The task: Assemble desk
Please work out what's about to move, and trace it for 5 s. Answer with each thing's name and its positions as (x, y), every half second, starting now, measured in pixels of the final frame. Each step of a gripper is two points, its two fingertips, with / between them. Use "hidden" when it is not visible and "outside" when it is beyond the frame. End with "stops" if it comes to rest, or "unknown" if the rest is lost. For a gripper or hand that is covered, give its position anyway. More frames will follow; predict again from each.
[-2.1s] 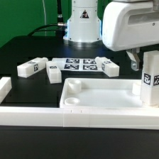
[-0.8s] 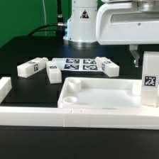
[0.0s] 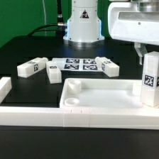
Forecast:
gripper: (149, 64)/outside (143, 63)/outside (138, 65)/outside (138, 66)/outside (140, 68)/outside (143, 69)/outside (148, 68)/outside (148, 67)/outside (147, 67)/outside (149, 66)/outside (146, 65)/outside

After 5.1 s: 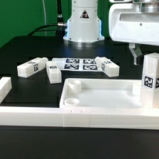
gripper: (142, 65)/outside (139, 66)/outside (143, 67)/outside (142, 69)/outside (146, 70)/outside (149, 68)/outside (147, 68)/outside (146, 67)/outside (148, 66)/outside (145, 65)/outside (139, 66)/outside

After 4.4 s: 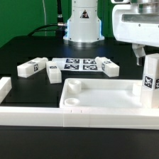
white table leg: (152, 81) (152, 81) (152, 81) (152, 81) (152, 81) (152, 82) (153, 82) (147, 82) (140, 81) stops
white square tabletop: (110, 96) (110, 96) (110, 96) (110, 96) (110, 96) (109, 96) (109, 96) (107, 94) (103, 92) stops
gripper: (148, 66)/outside (140, 66)/outside (137, 68)/outside (139, 68)/outside (145, 69)/outside (149, 68)/outside (147, 68)/outside (142, 67)/(158, 69) (132, 67)/(154, 70) (134, 46)/outside (135, 44)/outside

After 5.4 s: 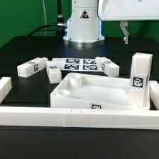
gripper: (134, 42)/outside (128, 40)/outside (119, 45)/(147, 43) (122, 53)/(147, 51) (116, 66)/(138, 64) (108, 67)/(129, 65) (107, 67)/(128, 64) (106, 65)/(128, 62) (105, 67)/(125, 63) (104, 66)/(124, 62) (102, 67)/(121, 63)

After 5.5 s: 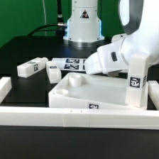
white table leg: (108, 66) (107, 66) (106, 62) (104, 51) (104, 42) (105, 40) (107, 37) (107, 36) (104, 38) (101, 39) (87, 46)
gripper: (102, 70)/(121, 66) (103, 69)/(120, 66) (108, 69)/(116, 67) (106, 54)/(115, 52) (104, 44)/(113, 42) (105, 32)/(115, 30) (106, 29)/(117, 27) (104, 22)/(116, 20) (97, 24)/(110, 22) (94, 22)/(107, 20) (76, 29)/(89, 27)

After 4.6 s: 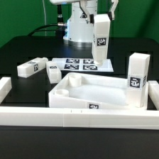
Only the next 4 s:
white table leg: (101, 40) (83, 47) (77, 52) (76, 55) (72, 55) (48, 57) (47, 57) (61, 57) (60, 59)
gripper: (93, 23)/(106, 21) (75, 30)/(89, 28) (61, 36)/(75, 34) (68, 38)/(81, 36) (61, 35)/(75, 33) (41, 36)/(56, 37) (40, 36)/(54, 37) (54, 36)/(69, 36) (53, 38)/(67, 38)

